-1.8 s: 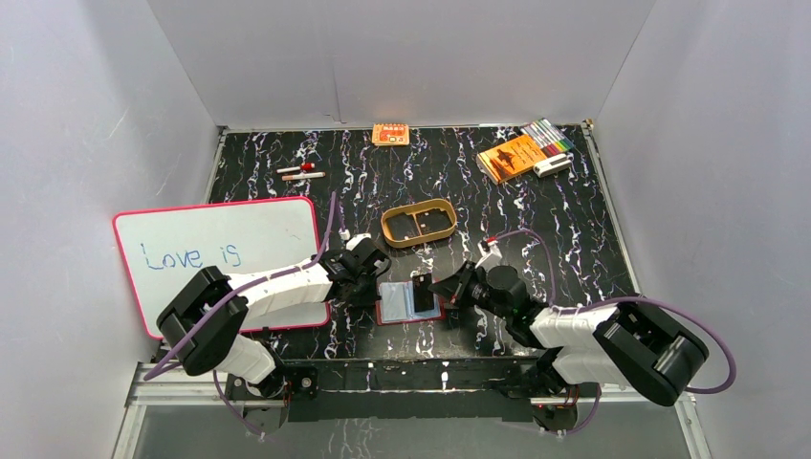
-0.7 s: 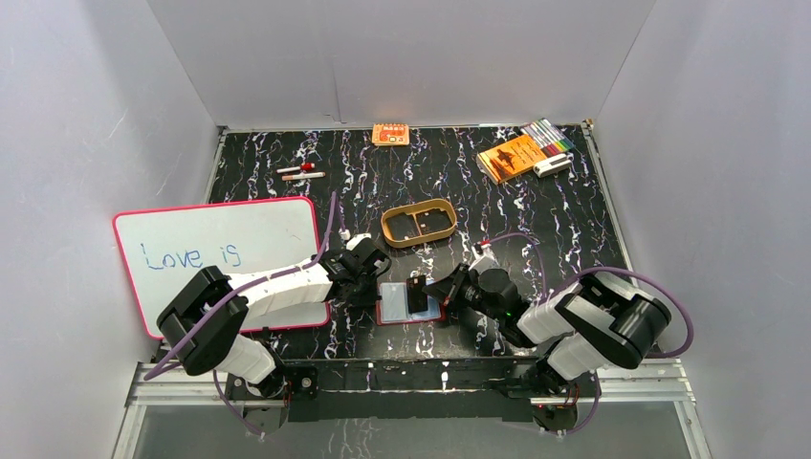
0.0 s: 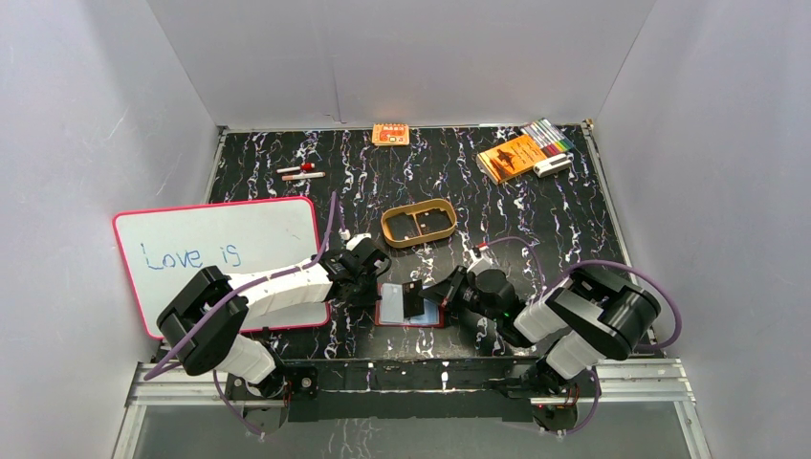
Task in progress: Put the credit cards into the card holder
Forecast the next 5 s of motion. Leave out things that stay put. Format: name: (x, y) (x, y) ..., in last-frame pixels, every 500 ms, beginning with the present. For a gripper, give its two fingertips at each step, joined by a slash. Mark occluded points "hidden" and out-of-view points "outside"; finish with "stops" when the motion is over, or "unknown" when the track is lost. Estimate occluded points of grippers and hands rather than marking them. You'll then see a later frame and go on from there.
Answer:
black credit card: (413, 299) (416, 301) (415, 302) (413, 304) (411, 304) (405, 303) (399, 303) stops
robot's right gripper: (420, 291)/(420, 291) (424, 292)/(424, 292) (424, 296)/(424, 296) (421, 299)/(421, 299) (420, 297)/(420, 297) (414, 296)/(414, 296) (406, 298)/(408, 301) (397, 293)/(406, 299) stops

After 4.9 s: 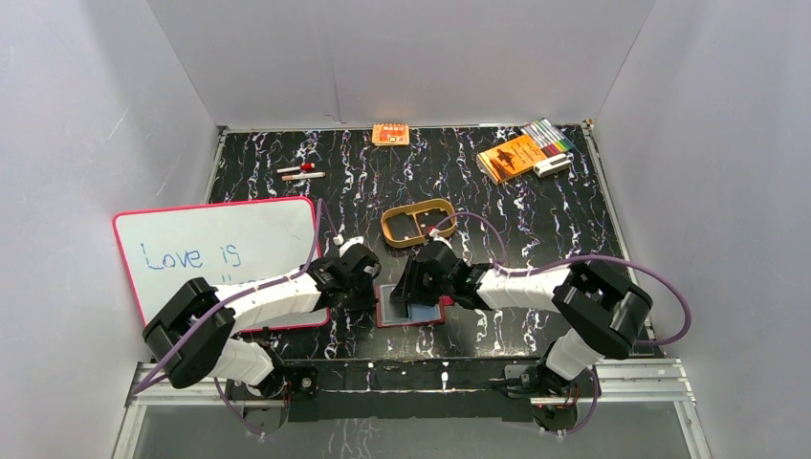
robot's left gripper: (374, 303)/(376, 303) (376, 300)/(378, 299) (383, 274)/(388, 273) (369, 257)/(390, 256) (360, 261)/(382, 261) stops
robot's right gripper: (392, 295)/(404, 299) (399, 294)/(418, 297) (416, 251)/(434, 250) (408, 228)/(425, 227) (406, 217)/(422, 217) (403, 219)/(417, 218) (405, 223)/(415, 222) stops

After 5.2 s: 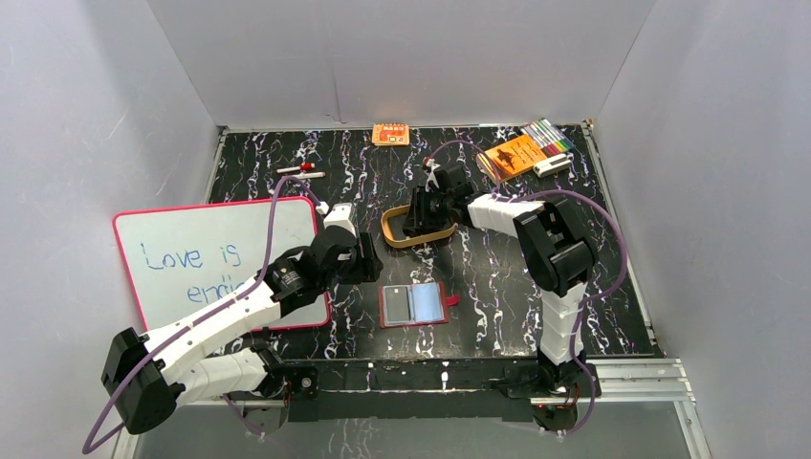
black credit card: (422, 223) (424, 222) (424, 221) (420, 219) (422, 209) (425, 199) (428, 191) (440, 259) (448, 291) (449, 297) (449, 302)
robot's left gripper: (359, 265)/(381, 264) (359, 265)/(381, 264) (359, 265)/(381, 264) (359, 265)/(381, 265) (359, 265)/(381, 264) (355, 263)/(377, 261) (356, 265)/(377, 262) (384, 282)/(402, 280) (385, 294)/(401, 293) (382, 296)/(397, 295) (394, 290)/(408, 289)
robot's right gripper: (404, 226)/(414, 226) (410, 226)/(414, 227) (417, 223)/(418, 223) (422, 219)/(422, 219) (421, 215)/(421, 215) (432, 193)/(432, 193) (438, 185)/(438, 185) (446, 261)/(446, 261) (453, 287)/(453, 287) (455, 291)/(455, 291) (456, 295)/(456, 295)

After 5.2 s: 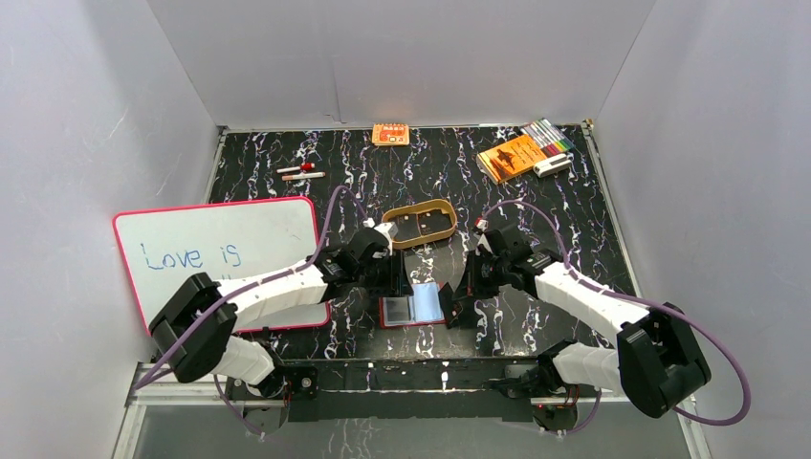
robot's left gripper: (399, 292)/(412, 292) (405, 296)/(420, 296) (409, 298)/(424, 298) (411, 298)/(429, 298) (416, 298)/(424, 298) (404, 293)/(421, 293) (377, 293)/(392, 293) (371, 296)/(385, 296) stops

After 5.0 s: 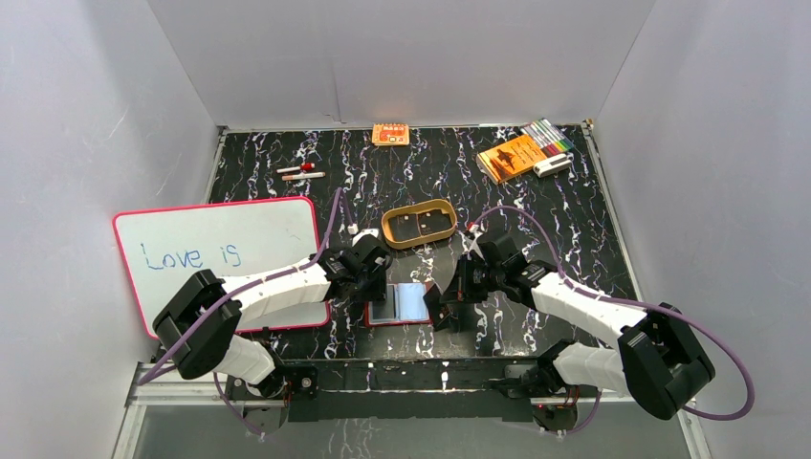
black credit card: (436, 307) (432, 308) (423, 308) (418, 309) (415, 310) (413, 307) (410, 292) (408, 291) (406, 295) stops
robot's left gripper: (371, 296)/(385, 296) (371, 296)/(385, 296) (370, 293)/(393, 292) (382, 288)/(406, 287) (386, 290)/(403, 289) (378, 290)/(383, 290) (368, 296)/(371, 296) (368, 296)/(371, 296) (362, 298)/(368, 297) (357, 306)/(361, 306) (357, 308)/(360, 308)
robot's right gripper: (441, 300)/(441, 300) (437, 303)/(437, 303) (429, 302)/(429, 302) (422, 302)/(422, 302) (419, 304)/(419, 304) (418, 301)/(418, 301) (417, 286)/(417, 286) (415, 291)/(415, 291) (411, 292)/(411, 292) stops

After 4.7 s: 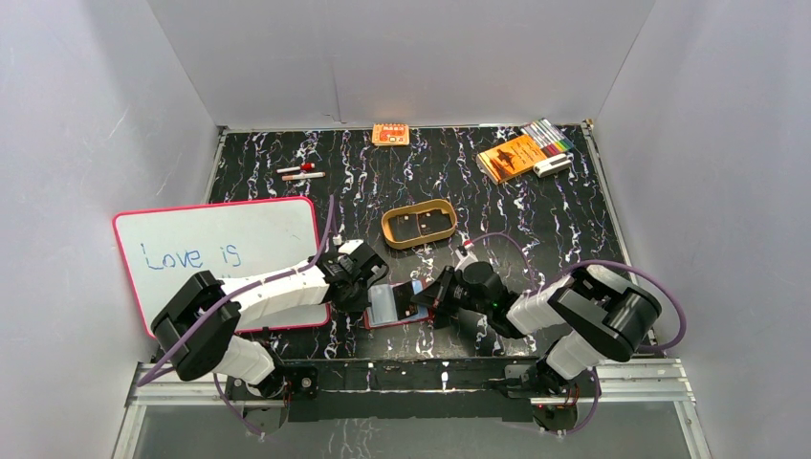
black credit card: (404, 301) (403, 301) (400, 301) (397, 301) (394, 302) (391, 303) stops
robot's left gripper: (357, 308)/(360, 308) (357, 308)/(360, 308) (358, 308)/(361, 307) (358, 308)/(361, 307) (359, 308)/(362, 308) (360, 307)/(363, 307) (360, 307)/(363, 307) (359, 307)/(362, 307) (361, 306)/(364, 306) (356, 296)/(375, 295) (364, 260)/(393, 259)
robot's right gripper: (412, 298)/(412, 298) (410, 297)/(410, 297) (407, 298)/(407, 298) (403, 301)/(403, 301) (400, 301)/(400, 301) (393, 298)/(399, 302) (383, 300)/(393, 302) (380, 300)/(390, 301) (381, 304)/(395, 303) (402, 282)/(421, 280) (419, 219)/(436, 221)

